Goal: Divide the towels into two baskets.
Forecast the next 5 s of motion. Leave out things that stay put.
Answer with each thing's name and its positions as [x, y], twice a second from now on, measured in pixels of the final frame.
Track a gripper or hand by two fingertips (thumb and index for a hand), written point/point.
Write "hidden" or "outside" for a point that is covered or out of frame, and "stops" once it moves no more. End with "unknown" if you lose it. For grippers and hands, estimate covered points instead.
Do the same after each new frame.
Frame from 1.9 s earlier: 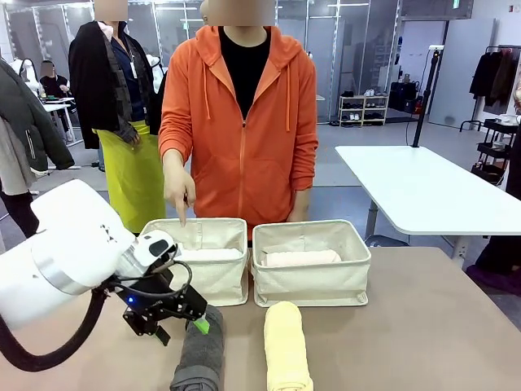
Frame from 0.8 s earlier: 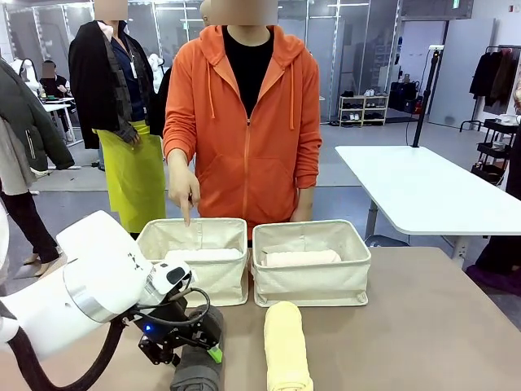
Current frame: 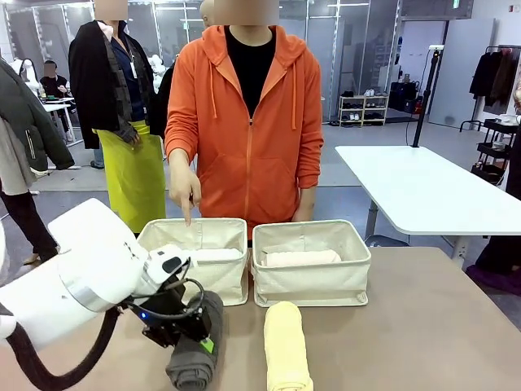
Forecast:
dark gray rolled towel: [196, 342] [168, 318] [170, 327] [175, 295] [183, 257] [192, 218] [196, 221] [195, 227] [194, 234] [194, 238] [195, 239]
robot's left gripper: [214, 351]/[197, 355] [175, 325]/[160, 324] [183, 337]/[168, 337] [180, 319]/[168, 310] [178, 253]/[170, 241] [187, 231]/[183, 219] [190, 232]/[187, 220] [178, 229]/[180, 217] [179, 242]/[182, 231] [184, 248]/[189, 230] [184, 247]/[190, 223]

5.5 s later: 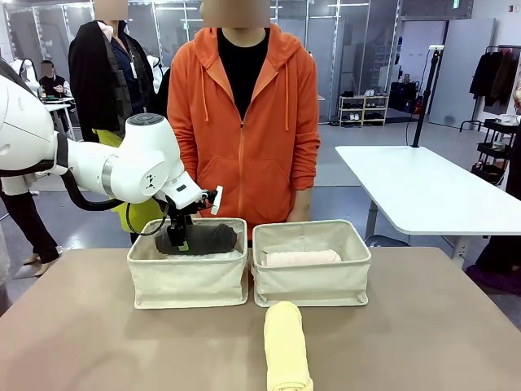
hand on the left: [200, 221]/[195, 231] [200, 220]/[194, 232] [199, 219]/[194, 232] [199, 219]/[194, 232] [200, 219]/[195, 232] [199, 212]/[191, 227] [197, 205]/[187, 223] [196, 201]/[185, 220] [196, 201]/[185, 220] [195, 200]/[185, 220] [189, 204]/[179, 225]
hand on the right: [287, 222]/[292, 235] [287, 222]/[292, 235] [287, 222]/[292, 235] [289, 222]/[294, 235] [289, 222]/[294, 235] [302, 222]/[306, 234] [314, 221]/[319, 234] [318, 221]/[323, 234] [310, 222]/[315, 234] [301, 222]/[306, 235] [290, 222]/[295, 235]
robot's left gripper: [185, 247]/[191, 224] [185, 247]/[191, 224] [179, 232]/[182, 210] [105, 222]/[112, 212] outside/[4, 249] outside stops
robot's right gripper: outside outside outside outside outside outside outside outside outside [430, 294]/[426, 272] [374, 313]/[355, 293]

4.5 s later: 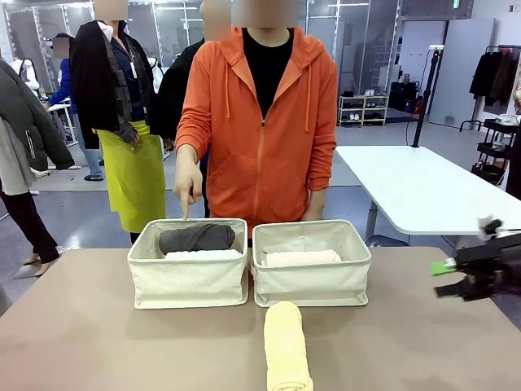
yellow rolled towel: [287, 351] [287, 351] [287, 351] [287, 351] [287, 351] [286, 351] [285, 349] [288, 333] [289, 309] [290, 312] [263, 257]
hand on the left: [195, 200]/[185, 220] [189, 204]/[179, 225] [186, 206]/[177, 228] [187, 206]/[178, 229] [188, 206]/[179, 229] [189, 207]/[180, 230] [190, 208]/[181, 231] [191, 208]/[182, 231] stops
hand on the right: [301, 222]/[306, 235] [290, 222]/[295, 235] stops
robot's right gripper: [430, 294]/[426, 272] [374, 313]/[355, 293] [334, 325]/[309, 308] [322, 341]/[295, 326] [308, 342]/[279, 327] [288, 354]/[263, 343] [278, 355]/[269, 351] [282, 330]/[268, 328] [283, 308]/[269, 307] [286, 315]/[272, 314] [255, 262]/[246, 269]

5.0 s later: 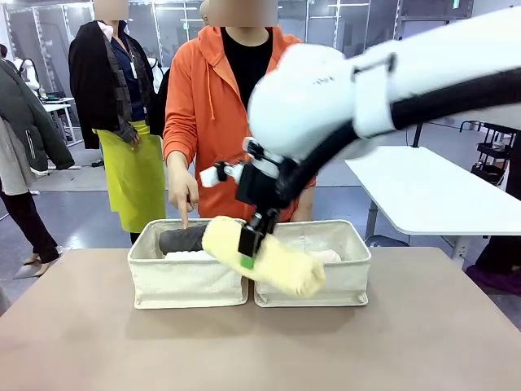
yellow rolled towel: [263, 257] [207, 233] [189, 226] [186, 235] [192, 263] hidden hidden hidden hidden hidden hidden
hand on the left: [193, 208]/[186, 229] [193, 209]/[186, 230] outside outside outside outside outside outside [197, 220]/[192, 233] stops
robot's right gripper: [255, 262]/[246, 269] [203, 234]/[202, 244] [185, 224]/[184, 234] [182, 227]/[181, 247] [182, 229]/[181, 251] [183, 219]/[181, 245] [183, 221]/[181, 247] [183, 221]/[181, 247] [182, 201]/[177, 225] [215, 167]/[200, 176] [302, 180]/[286, 168]

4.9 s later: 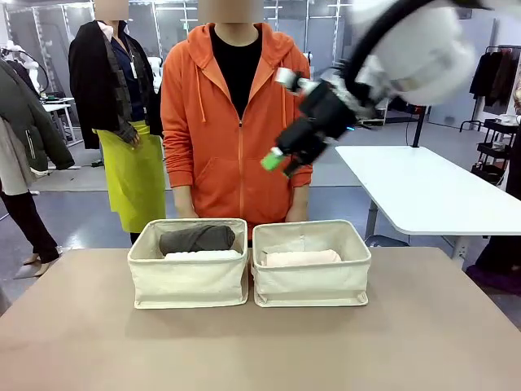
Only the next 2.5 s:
robot's right gripper: [283, 174]/[265, 166] [382, 207]/[370, 184] [469, 240]/[457, 199] outside outside outside

